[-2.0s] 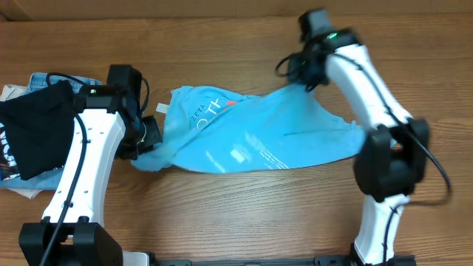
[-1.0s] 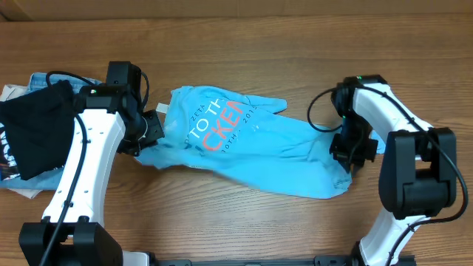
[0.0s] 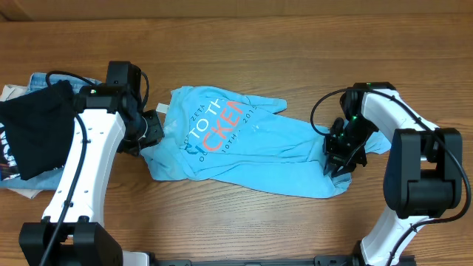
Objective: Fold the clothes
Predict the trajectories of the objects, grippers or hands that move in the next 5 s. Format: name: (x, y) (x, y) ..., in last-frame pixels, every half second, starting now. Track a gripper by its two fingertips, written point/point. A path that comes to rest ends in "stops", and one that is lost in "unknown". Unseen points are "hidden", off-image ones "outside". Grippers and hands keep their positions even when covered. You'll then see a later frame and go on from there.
robot's left gripper: (148, 144)/(153, 142) (148, 144)/(153, 142) (148, 143)/(153, 141) (148, 143)/(153, 141) (148, 143)/(153, 141) (148, 142)/(153, 139) (148, 141)/(153, 139) (148, 141)/(153, 139) (147, 140)/(154, 138) (142, 143)/(159, 137) (142, 153)/(165, 144)
robot's right gripper: (325, 175)/(332, 177) (331, 181)/(331, 181) (334, 147)/(345, 150) (329, 180)/(339, 183) (332, 186)/(332, 186) (330, 149)/(330, 149) (348, 147)/(349, 147) (360, 183)/(363, 184) (334, 166)/(342, 170) (333, 180)/(333, 180) (339, 164)/(339, 164)

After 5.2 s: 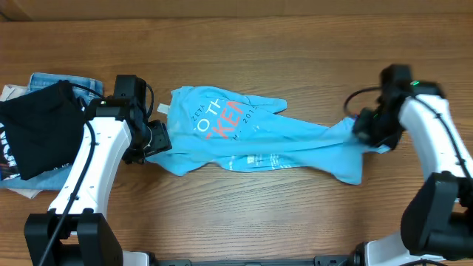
light blue T-shirt: (253, 137) (271, 134) (271, 134) (271, 134) (271, 134) (272, 118) (273, 96) (266, 87) (249, 48) (241, 30) (250, 87)
robot's left gripper: (143, 155)/(165, 147) (151, 150)/(173, 140) (172, 154)/(194, 149) (186, 156)/(203, 156) (201, 161)/(202, 161) (176, 111)/(176, 111) (122, 58)/(122, 58) (120, 61)/(121, 61) outside (106, 31)/(106, 31) (169, 132)/(169, 132)
robot's right gripper: (364, 141)/(364, 141) (392, 133)/(392, 133) (390, 134)/(390, 134) (390, 134)/(390, 134) (390, 134)/(390, 134) (393, 118)/(393, 118) (415, 78)/(415, 78) (407, 67)/(407, 67) (396, 1)/(396, 1) (401, 41)/(401, 41) (368, 128)/(368, 128)

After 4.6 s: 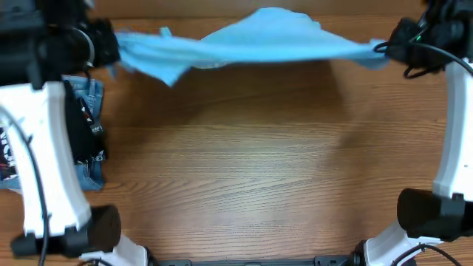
light blue T-shirt: (246, 43) (251, 98) (244, 101) (245, 108) stops
robot's left gripper: (123, 58)/(123, 58) (177, 146)/(177, 146) (167, 166)/(167, 166) (161, 166)/(161, 166) (161, 166)/(161, 165) (161, 165)/(161, 165) (161, 164)/(161, 164) (161, 164)/(161, 164) (161, 164)/(161, 164) (175, 172)/(178, 171) (165, 176)/(171, 174)
robot's right gripper: (392, 61)/(392, 61) (368, 139)/(368, 139) (363, 128)/(363, 128) (371, 158)/(382, 161) (357, 147)/(367, 151) (340, 156)/(348, 158) (344, 153)/(351, 156) (348, 154)/(349, 154) (352, 159)/(352, 159) (365, 144)/(365, 144) (366, 143)/(366, 143)

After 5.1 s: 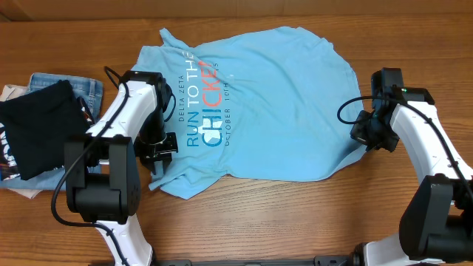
light blue T-shirt: (247, 110) (247, 110) (247, 110) (246, 100) (233, 95) (217, 104) (224, 112) (232, 64) (234, 40) (242, 90) (235, 96)
robot's left gripper: (157, 174)/(164, 173) (152, 183)/(168, 179) (171, 178)/(171, 178) (164, 146)/(165, 146) (104, 105)/(104, 105) (34, 82)/(35, 82) (64, 39)/(64, 39) outside (120, 55)/(120, 55) (156, 139)/(156, 139) (143, 169)/(143, 169)
robot's right gripper: (366, 143)/(366, 143) (366, 144)/(366, 144) (366, 145)/(366, 145) (366, 146)/(367, 146) (400, 103)/(401, 103) outside (420, 39)/(421, 39) outside (404, 57)/(405, 57) (373, 130)/(374, 130) (378, 150)/(378, 150)

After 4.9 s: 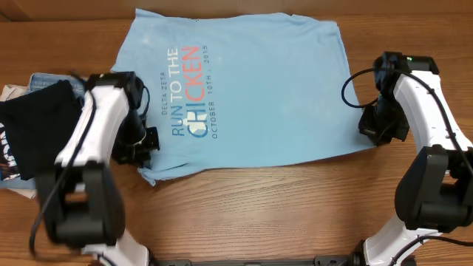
light blue T-shirt: (235, 92) (234, 112) (234, 113) (234, 104) stops
robot's left gripper: (146, 168)/(146, 168) (137, 182)/(138, 182) (139, 170)/(142, 168) (146, 154)/(147, 153) (146, 141)/(148, 139) (145, 138)/(149, 136) (139, 142)/(155, 132) (134, 175)/(154, 163) (130, 169)/(141, 162) (132, 178)/(141, 172) (136, 167)/(145, 162)
robot's right gripper: (377, 146)/(377, 146) (384, 169)/(384, 169) (376, 150)/(377, 150) (369, 125)/(369, 125) (364, 124)/(364, 125) (363, 114)/(364, 114) (359, 120)/(364, 123) (357, 132)/(362, 135) stops

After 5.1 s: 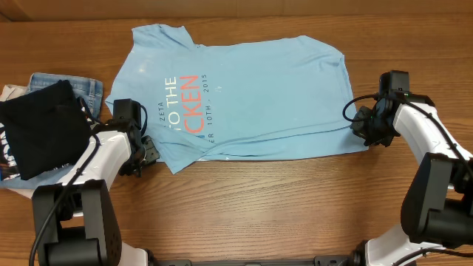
robot's left gripper: (137, 167)/(146, 162) (142, 178)/(142, 178) (120, 169)/(130, 165) (132, 177)/(138, 175) (131, 181)/(140, 177) (133, 180)/(139, 177) (135, 185)/(135, 184) (122, 163)/(124, 162) (124, 173)/(124, 173) (135, 158)/(150, 150) (142, 161)/(156, 153)

